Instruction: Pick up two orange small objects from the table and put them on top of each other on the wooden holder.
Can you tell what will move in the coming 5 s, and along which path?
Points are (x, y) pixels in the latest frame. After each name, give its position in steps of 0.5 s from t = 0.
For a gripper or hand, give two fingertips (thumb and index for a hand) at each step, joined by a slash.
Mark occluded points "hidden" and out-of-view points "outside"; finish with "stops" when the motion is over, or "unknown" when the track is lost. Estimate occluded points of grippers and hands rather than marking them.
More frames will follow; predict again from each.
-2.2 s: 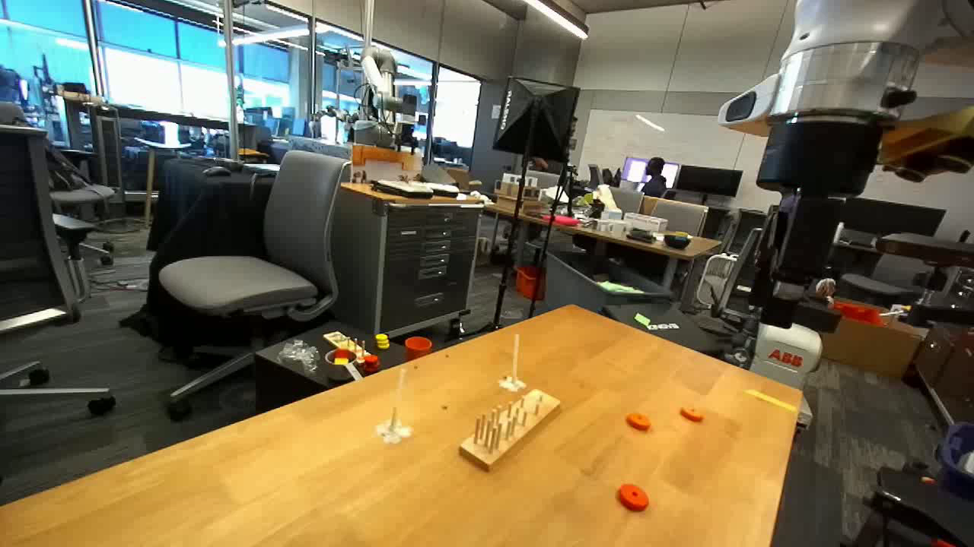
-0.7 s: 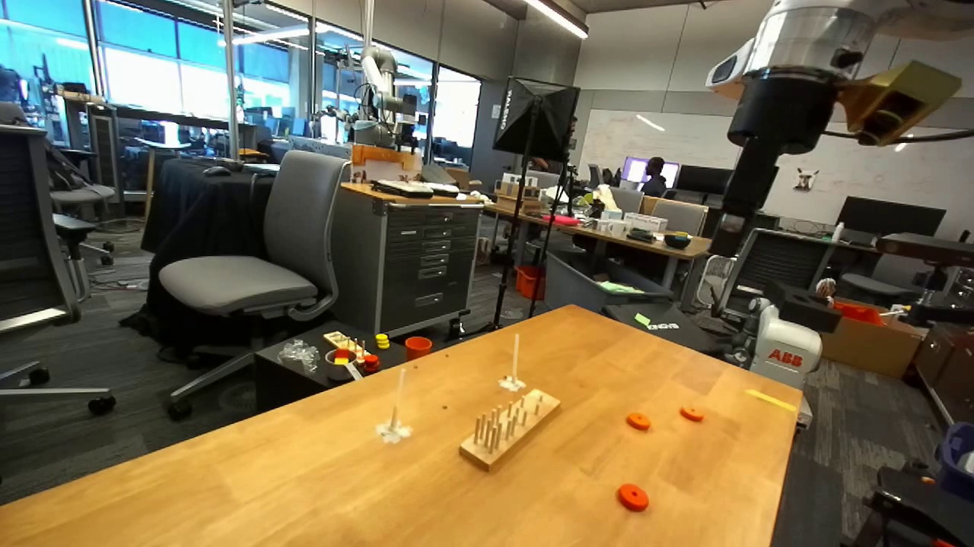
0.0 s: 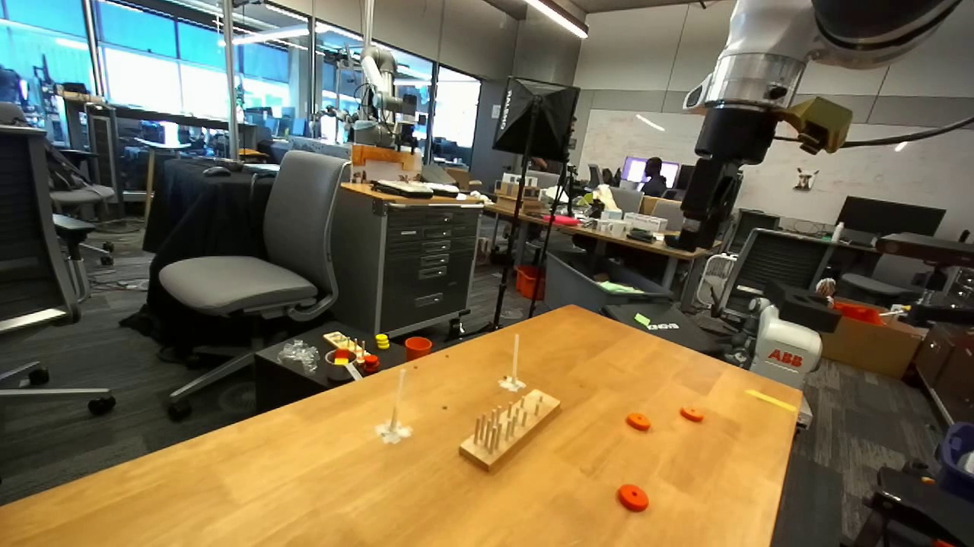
gripper: (701, 248)/(685, 250) (718, 263)/(714, 273) (738, 278)/(751, 297) (742, 280)/(762, 302) (745, 276)/(783, 303) (740, 278)/(778, 306) (714, 279)/(741, 296) (698, 286)/(716, 301) (692, 295)/(705, 310) (665, 320)/(666, 337) (655, 347)/(651, 366)

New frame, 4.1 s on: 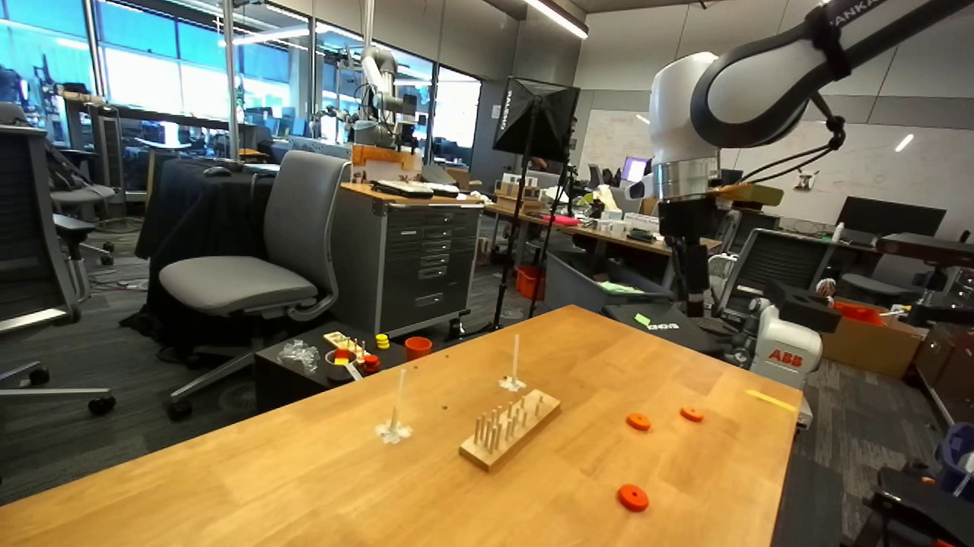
small orange disc: (638, 421) (638, 421) (638, 421) (638, 421) (638, 421) (638, 421) (638, 422) (635, 419) (627, 412) (620, 404) (597, 397)
human hand: outside outside outside outside outside outside outside outside outside (947, 386)/(928, 378) (924, 390)/(905, 384)
gripper: (684, 301)/(694, 316) (660, 328)/(659, 345) (654, 346)/(650, 365) (654, 362)/(650, 384) (652, 382)/(648, 405) (647, 393)/(642, 418) (643, 403)/(638, 427) (643, 410)/(640, 427) (649, 411)/(648, 422) (630, 404)/(628, 414) (601, 398)/(598, 408)

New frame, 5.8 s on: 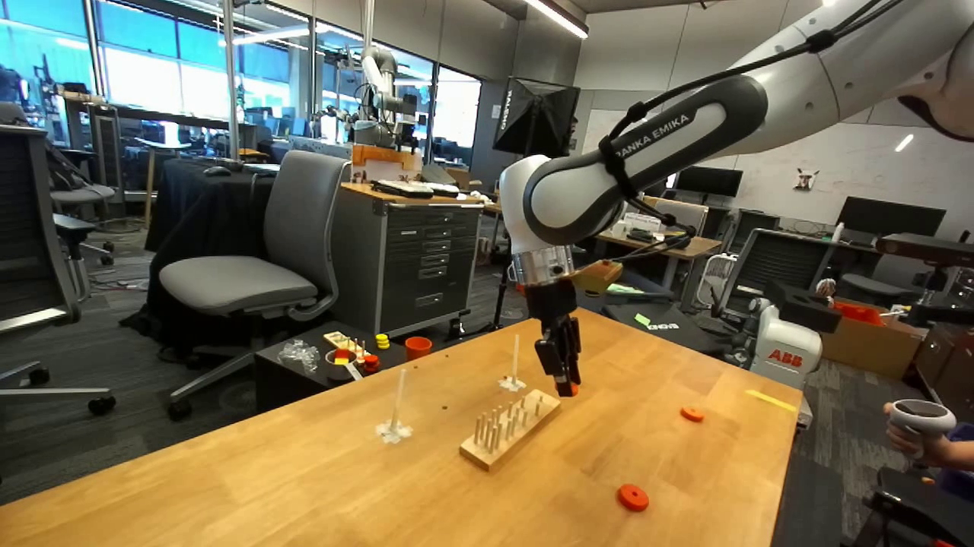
small orange disc: (568, 387) (559, 398) (552, 400) (547, 401) stops
human hand: (907, 413)/(887, 407) (902, 416)/(883, 410) (902, 420)/(883, 414) (902, 425)/(883, 419) (901, 425)/(881, 419) (900, 424)/(880, 418) (898, 425)/(878, 420) (896, 428)/(878, 424) (894, 432)/(875, 427) stops
gripper: (574, 385)/(567, 396) (566, 396)/(558, 407) (557, 398)/(549, 409) (554, 398)/(546, 408) (555, 401)/(546, 411) (553, 400)/(544, 411) stops

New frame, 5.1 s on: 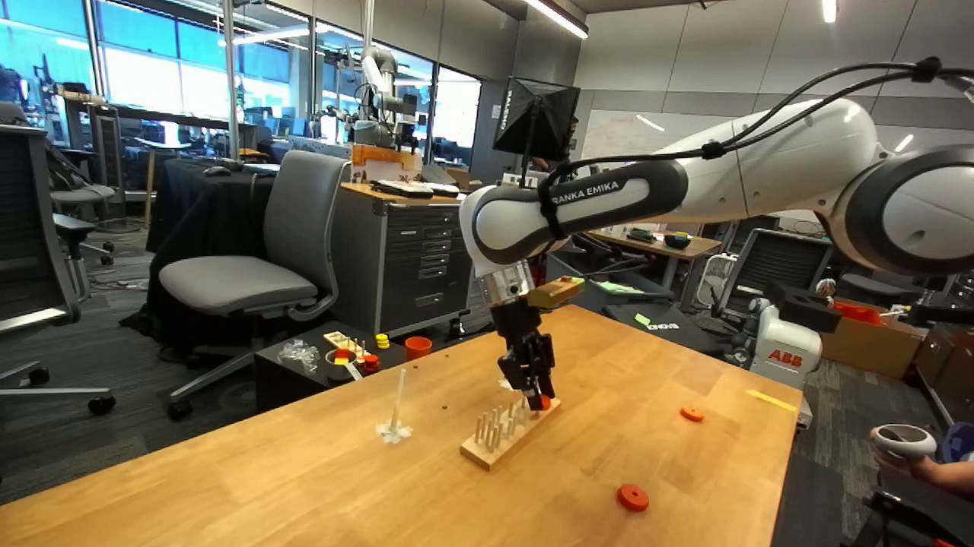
human hand: (890, 438)/(874, 433) (893, 435)/(874, 431) (930, 401)/(911, 394) outside outside outside outside outside outside outside outside
gripper: (549, 400)/(539, 410) (551, 402)/(541, 411) (555, 392)/(534, 411) (547, 359)/(525, 376) (578, 362)/(560, 376) (593, 372)/(581, 387) (614, 368)/(608, 384) (660, 381)/(663, 399) (705, 395)/(720, 419) (713, 395)/(733, 420) (697, 389)/(713, 414)

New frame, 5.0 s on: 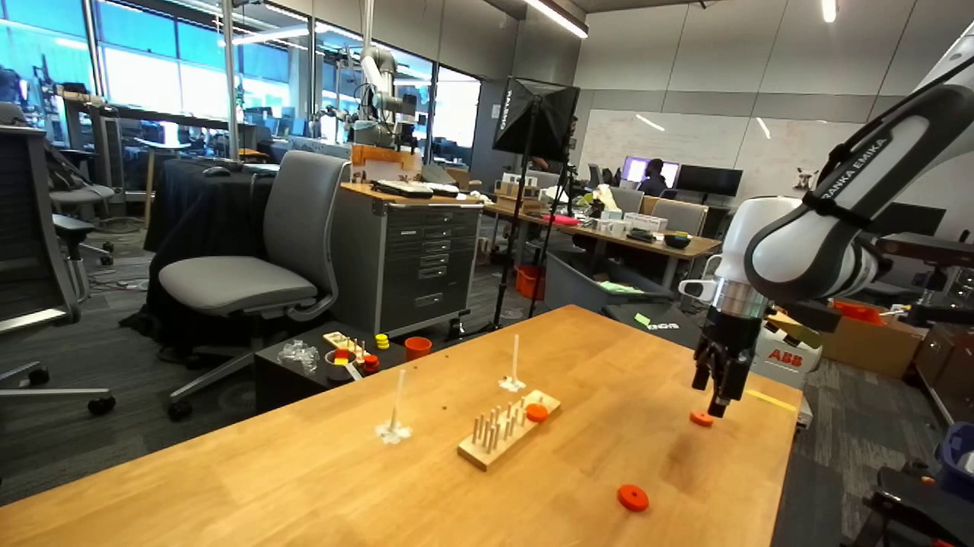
small orange disc: (702, 418) (702, 418) (702, 418) (702, 418) (702, 418) (702, 418) (702, 418) (701, 418) (686, 417) (672, 416) (636, 404)
gripper: (697, 389)/(713, 414) (688, 388)/(695, 411) (686, 398)/(688, 420) (701, 405)/(700, 426) (699, 402)/(695, 422) (695, 402)/(690, 421) (698, 405)/(692, 424) (699, 412)/(696, 420) (702, 416)/(699, 424) (670, 410)/(667, 419) (629, 397)/(624, 406)

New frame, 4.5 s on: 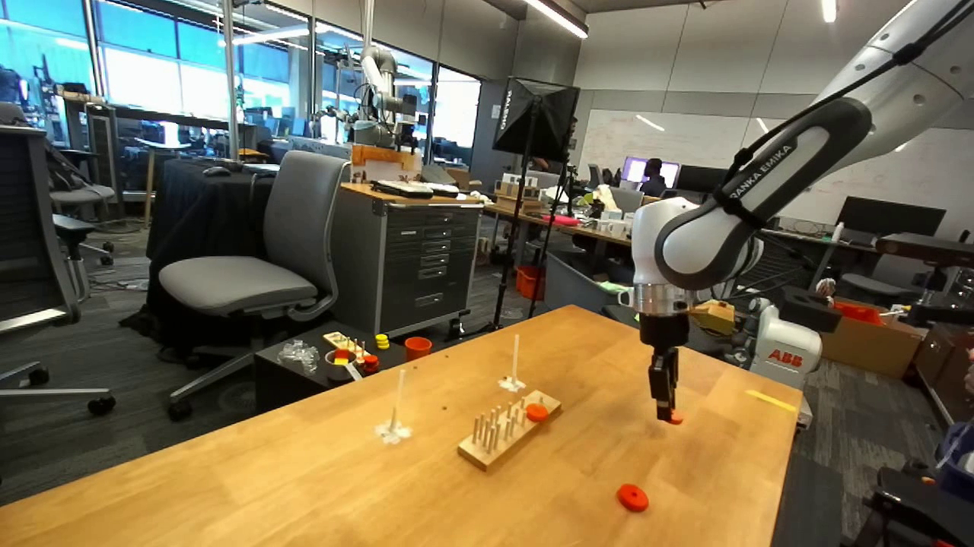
small orange disc: (671, 416) (633, 403) (595, 389) (570, 388) (553, 390) (541, 395) stops
human hand: outside outside (921, 386)/(901, 380) (904, 400)/(886, 394) (905, 411)/(887, 405) (908, 419)/(889, 413) (913, 422)/(895, 416) (917, 425)/(899, 419) (920, 428)/(902, 422) (923, 432)/(905, 425) (925, 435)/(907, 427)
gripper: (667, 410)/(664, 419) (627, 396)/(621, 405) (595, 383)/(587, 392) (569, 383)/(561, 391) (549, 386)/(538, 395) (543, 391)/(532, 399) stops

